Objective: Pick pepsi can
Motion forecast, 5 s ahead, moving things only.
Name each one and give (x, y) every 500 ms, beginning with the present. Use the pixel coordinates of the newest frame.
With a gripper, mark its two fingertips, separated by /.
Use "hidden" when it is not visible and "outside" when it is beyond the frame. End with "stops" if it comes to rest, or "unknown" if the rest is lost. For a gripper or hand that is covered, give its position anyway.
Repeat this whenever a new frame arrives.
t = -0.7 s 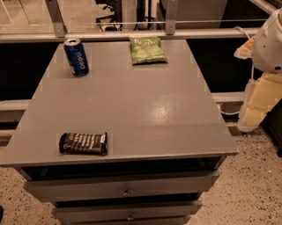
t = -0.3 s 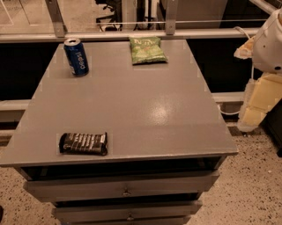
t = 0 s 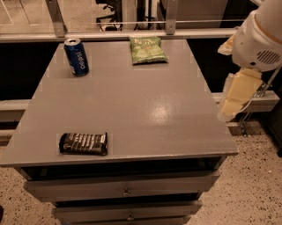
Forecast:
robot gripper with yellow fingers: (223, 119)/(219, 51) (190, 105)/(194, 47) (162, 93)/(173, 44) (159, 93)/(171, 44) (141, 88)/(156, 45) (116, 82)/(135, 46) (92, 74)/(116, 46) (75, 70)/(100, 45) (64, 67)/(88, 45) (60, 62)/(77, 47) (65, 54)/(73, 45)

